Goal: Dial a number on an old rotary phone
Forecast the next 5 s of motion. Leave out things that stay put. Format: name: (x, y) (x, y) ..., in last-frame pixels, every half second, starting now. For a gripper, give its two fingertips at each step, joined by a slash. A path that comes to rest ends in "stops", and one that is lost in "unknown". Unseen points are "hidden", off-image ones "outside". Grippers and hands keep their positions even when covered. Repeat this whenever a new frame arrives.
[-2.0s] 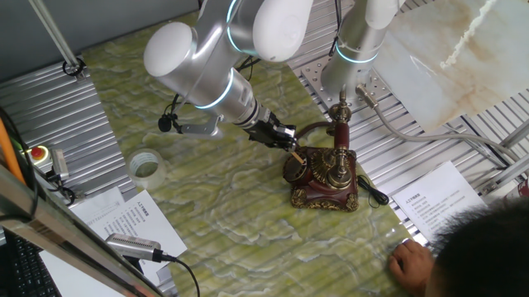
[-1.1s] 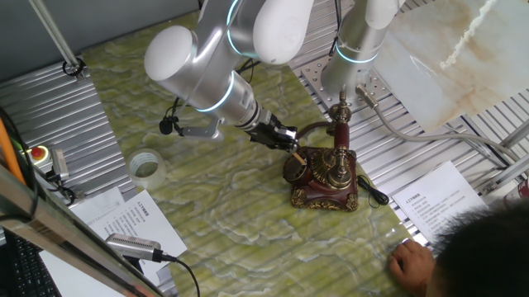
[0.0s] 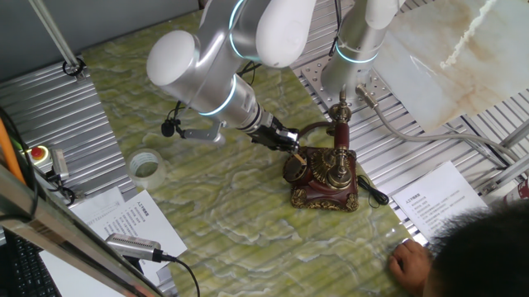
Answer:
wooden stick: (298, 157) (298, 157) (298, 157) (298, 157) (297, 158) (297, 160) (296, 161) (295, 164) stops
gripper: (294, 150)/(292, 150) (294, 150)/(291, 150) (294, 150)/(291, 150) (294, 150)/(291, 150) (293, 151)/(291, 151) (293, 153)/(291, 153) (292, 154)/(290, 154) (291, 156)/(289, 156) (290, 158)/(288, 158) stops

